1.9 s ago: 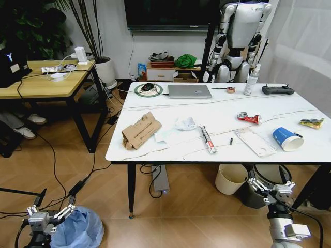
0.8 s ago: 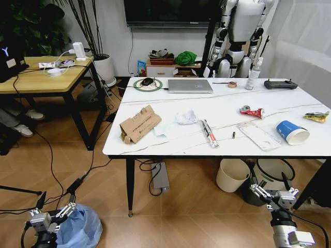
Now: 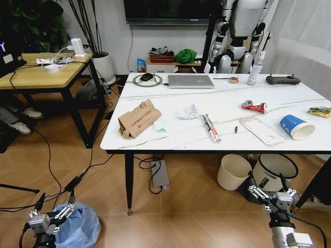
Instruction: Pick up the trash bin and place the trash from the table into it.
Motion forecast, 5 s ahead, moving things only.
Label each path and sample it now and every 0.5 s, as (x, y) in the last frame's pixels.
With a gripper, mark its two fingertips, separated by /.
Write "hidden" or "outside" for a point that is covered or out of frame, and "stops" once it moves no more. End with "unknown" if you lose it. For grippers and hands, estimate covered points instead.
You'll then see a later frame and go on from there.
trash bin with blue liner: (73, 226) (71, 225) (70, 224) (68, 223) (67, 222) (64, 221) (61, 221) (58, 220) (57, 219) (55, 218) (54, 218)
long narrow red and white wrapper: (211, 128) (213, 124) (214, 120) (215, 117) (216, 113) (218, 109) (219, 104) (221, 99) (223, 94) (224, 90) (225, 87)
torn brown cardboard piece: (139, 119) (139, 115) (138, 111) (138, 107) (137, 103) (136, 99) (136, 94) (134, 89) (134, 84) (133, 79) (133, 77)
robot's left gripper: (46, 195)/(71, 191) (46, 194)/(72, 190) (46, 195)/(72, 191) (46, 196)/(71, 192) (45, 197)/(71, 193) (45, 199)/(71, 194) (43, 204)/(69, 199) (43, 207)/(69, 202) (45, 207)/(70, 202) (39, 211)/(65, 205) outside/(23, 211)
robot's right gripper: (278, 175)/(252, 174) (277, 175)/(252, 173) (277, 175)/(251, 173) (277, 175)/(251, 173) (277, 175)/(251, 173) (273, 175)/(248, 174) (266, 175)/(242, 175) (261, 176)/(238, 176) (261, 171)/(238, 171) (261, 170)/(238, 170) (260, 174)/(237, 174)

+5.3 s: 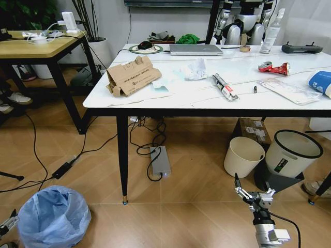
trash bin with blue liner: (54, 218) (54, 218) (54, 218) (56, 218) (68, 217) (92, 212) (122, 219) (137, 216) (141, 214) (140, 211) (137, 210)
long narrow red and white wrapper: (226, 87) (226, 88) (225, 88) (225, 88) (225, 88) (225, 88) (226, 91) (230, 97) (236, 103) (247, 111) (262, 117)
torn brown cardboard piece: (133, 77) (133, 77) (133, 78) (133, 78) (133, 78) (133, 78) (135, 80) (142, 85) (149, 90) (162, 94) (176, 96)
robot's left gripper: outside/(13, 211) outside/(24, 213) (16, 221)/(35, 212) (25, 222)/(33, 218) (30, 222)/(30, 222) (65, 199)/(66, 199) (99, 207)/(99, 207) (110, 201)/(110, 201) (114, 200)/(114, 200) (114, 196)/(114, 196) (112, 194)/(112, 194)
robot's right gripper: (260, 176)/(238, 176) (256, 177)/(234, 177) (258, 177)/(236, 177) (259, 175)/(237, 176) (259, 175)/(237, 175) (259, 174)/(236, 174) (261, 175)/(238, 176) (261, 180)/(238, 181) (262, 182)/(238, 183) (271, 182)/(246, 181) (270, 181)/(245, 181)

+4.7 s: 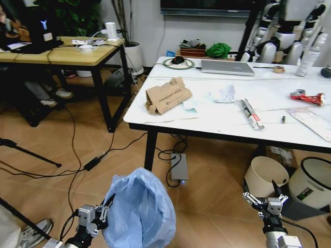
trash bin with blue liner: (139, 210) (137, 209) (137, 210) (138, 209) (137, 209) (138, 209) (139, 209) (139, 209) (141, 209) (144, 210) (146, 211)
long narrow red and white wrapper: (252, 114) (268, 119) (268, 119) (245, 115) (240, 114) (238, 118) (236, 122) (234, 126) (232, 130) (230, 134) (229, 137)
torn brown cardboard piece: (168, 96) (182, 97) (181, 97) (162, 98) (158, 99) (158, 103) (158, 107) (158, 111) (158, 115) (158, 119) (158, 123)
robot's left gripper: (113, 196)/(113, 196) (111, 193)/(111, 193) (112, 194)/(113, 194) (113, 194)/(113, 194) (112, 192)/(112, 192) (114, 193)/(114, 193) (113, 193)/(113, 193) (113, 193)/(113, 193) (115, 193)/(115, 193) (118, 193)/(118, 193) (119, 193)/(119, 193)

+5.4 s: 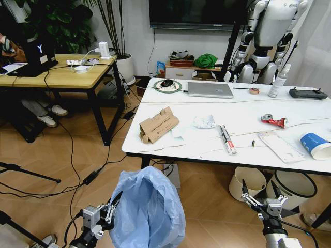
trash bin with blue liner: (147, 211) (147, 211) (148, 212) (147, 212) (143, 210) (140, 209) (137, 209) (123, 224) (117, 216) (123, 212) (121, 211)
long narrow red and white wrapper: (228, 140) (226, 143) (225, 146) (224, 149) (222, 149) (220, 150) stops
torn brown cardboard piece: (158, 126) (158, 129) (158, 132) (159, 135) (157, 135) (156, 136) stops
robot's left gripper: (120, 193)/(120, 193) (120, 193)/(120, 193) (120, 193)/(121, 193) (121, 193)/(121, 193) (117, 194)/(117, 194) (115, 193)/(115, 193) (113, 190)/(114, 190) (99, 208)/(99, 208) (85, 207)/(85, 207) (95, 202)/(95, 202) (90, 203)/(90, 203)
robot's right gripper: (270, 182)/(245, 182) (270, 182)/(245, 182) (271, 182)/(246, 182) (271, 182)/(246, 182) (271, 183)/(246, 182) (271, 187)/(245, 187) (282, 175)/(254, 173) (264, 151)/(240, 155) (241, 150)/(221, 151) (230, 142)/(213, 145) (225, 144)/(208, 147)

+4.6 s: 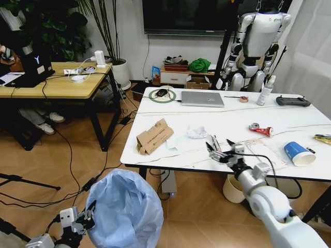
trash bin with blue liner: (125, 212) (121, 210) (120, 210) (119, 210) (120, 211) (127, 213) (131, 213) (140, 210) (141, 207) stops
long narrow red and white wrapper: (219, 150) (219, 150) (219, 150) (219, 150) (219, 149) (235, 145) (180, 151) (146, 154) (129, 162) (126, 170) (129, 178)
robot's left gripper: (94, 202)/(94, 202) (89, 202)/(90, 202) (88, 203)/(88, 203) (88, 203)/(88, 203) (89, 203)/(89, 203) (97, 204)/(97, 204) (102, 203)/(102, 203) (114, 195)/(114, 195) (117, 190)/(117, 190) (111, 189)/(111, 189) (111, 190)/(111, 190)
robot's right gripper: (224, 140)/(206, 143) (227, 147)/(210, 149) (227, 146)/(210, 148) (226, 149)/(213, 151) (221, 150)/(217, 150) (235, 146)/(235, 146) (174, 141)/(174, 141) (152, 156)/(151, 156) (124, 165)/(124, 165) (133, 171)/(133, 171) (132, 184)/(132, 184)

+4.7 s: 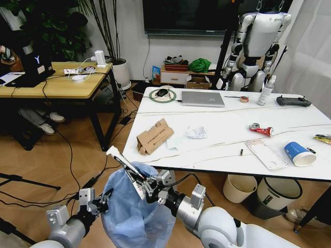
trash bin with blue liner: (139, 208) (139, 208) (140, 208) (136, 209) (133, 209) (129, 208) stops
long narrow red and white wrapper: (128, 173) (129, 181) (130, 190) (125, 194) (121, 197) (117, 195) (115, 193) stops
robot's left gripper: (111, 190)/(111, 190) (112, 191)/(112, 191) (113, 192)/(113, 192) (110, 196)/(110, 196) (104, 198)/(104, 198) (99, 195)/(99, 195) stops
robot's right gripper: (134, 174)/(134, 174) (130, 183)/(130, 183) (136, 177)/(128, 182) (158, 147)/(140, 155) (171, 139)/(152, 143) (164, 130)/(145, 133) (157, 130)/(138, 134) (155, 130)/(137, 135) (158, 131)/(140, 136) (161, 133)/(144, 136) (166, 138)/(149, 139)

